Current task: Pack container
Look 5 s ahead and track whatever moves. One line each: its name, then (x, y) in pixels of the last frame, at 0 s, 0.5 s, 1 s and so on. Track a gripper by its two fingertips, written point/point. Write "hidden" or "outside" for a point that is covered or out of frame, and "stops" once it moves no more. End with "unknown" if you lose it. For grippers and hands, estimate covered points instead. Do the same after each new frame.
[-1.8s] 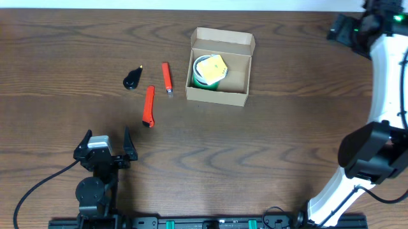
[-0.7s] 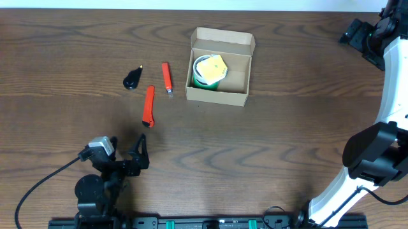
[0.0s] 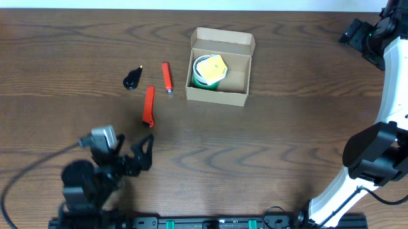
small red stapler: (167, 78) (167, 78) (167, 78) (167, 78) (167, 78) (167, 78) (167, 78) (167, 79) (167, 79) (184, 73) (205, 66)
robot's left gripper: (124, 135)/(151, 135) (124, 82)/(153, 77) (127, 75)/(157, 68) (143, 77)/(164, 74) (148, 70)/(170, 68) (154, 77)/(174, 75) (160, 80)/(178, 78) (163, 80)/(177, 79) (167, 82)/(171, 82) (155, 65)/(159, 65) (171, 45)/(176, 45)

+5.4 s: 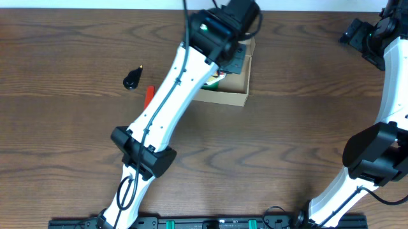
small red stapler: (222, 60) (237, 66) (237, 75) (237, 81) stops
robot's left gripper: (220, 60)/(225, 61) (238, 62)/(243, 63) (236, 76)/(240, 77) (234, 82)/(240, 84) (235, 82)/(238, 83) (203, 52)/(216, 56) (122, 52)/(143, 52) (120, 70)/(145, 72) (118, 71)/(143, 76) (117, 77)/(141, 81) (119, 75)/(142, 78)

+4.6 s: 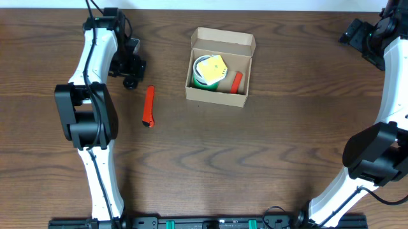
black correction tape dispenser: (133, 78) (133, 78) (133, 78) (133, 79) (133, 79) (133, 79) (129, 60) (173, 52) (210, 61) (243, 73) (241, 84)
robot's left gripper: (117, 76)/(141, 80) (120, 76)/(142, 79) (123, 80)/(144, 84) (127, 81)/(140, 83) (129, 82)/(138, 83) (129, 86)/(137, 86) (123, 62)/(132, 61) (161, 49)/(171, 49) (216, 69)/(226, 71) (234, 73)/(244, 75) (229, 87)/(238, 89)

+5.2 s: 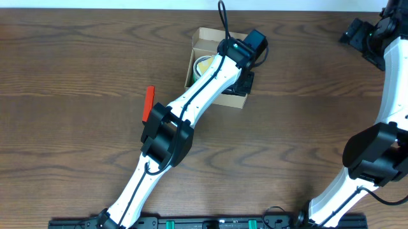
red utility knife: (149, 107) (149, 107) (149, 107) (149, 107) (149, 107) (149, 107) (149, 107) (148, 103) (148, 93) (148, 83) (160, 72)
robot's left gripper: (229, 88)/(238, 90) (227, 88)/(244, 92) (234, 72)/(251, 75) (205, 49)/(223, 54) (117, 74)/(141, 75) (130, 100)/(150, 101) (137, 105)/(159, 107) (141, 106)/(162, 108) (150, 107)/(151, 107) (148, 102)/(150, 102) (154, 64)/(156, 64)

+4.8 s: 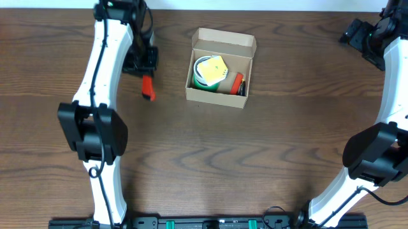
red utility knife: (148, 77) (179, 64) (193, 69) (206, 75) (216, 80) (216, 84) (216, 89) stops
robot's left gripper: (146, 75)/(148, 76) (177, 60)/(179, 62) (218, 64)/(218, 66) (218, 74)/(217, 76) (215, 77)/(215, 79) (214, 80)/(214, 83) (216, 75)/(214, 87) (211, 53)/(213, 71) (131, 5)/(150, 25) (72, 46)/(88, 44) (129, 73)/(129, 73)
robot's right gripper: (346, 38)/(373, 57) (346, 38)/(373, 57) (346, 38)/(373, 57) (346, 38)/(373, 57) (346, 38)/(373, 57) (346, 38)/(373, 57) (346, 38)/(373, 57) (346, 38)/(373, 57) (346, 38)/(373, 57) (346, 39)/(365, 52) (311, 52)/(311, 52)

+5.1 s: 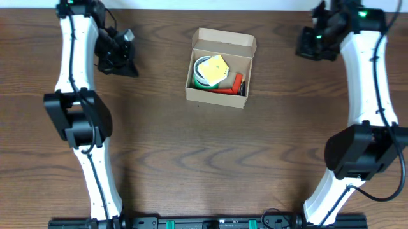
cardboard box with lid: (221, 68) (223, 68) (224, 67) (224, 67) (224, 67) (224, 67) (224, 67) (224, 58) (225, 59) (225, 65) (225, 72)
robot's left gripper: (136, 76)/(137, 76) (181, 87)/(182, 87) (188, 88)/(189, 88) (166, 53)/(167, 53) (183, 53)/(183, 53) (193, 52)/(193, 52) (194, 51)/(194, 51) (196, 38)/(196, 37) (200, 38)/(200, 38) (195, 32)/(195, 32) (194, 58)/(195, 58)
robot's right gripper: (300, 52)/(300, 52) (295, 52)/(295, 52) (298, 51)/(298, 51) (276, 53)/(276, 53) (264, 52)/(264, 52) (262, 50)/(262, 50) (248, 56)/(248, 56) (247, 35)/(247, 35) (248, 23)/(248, 23) (236, 22)/(236, 22) (222, 10)/(222, 10)

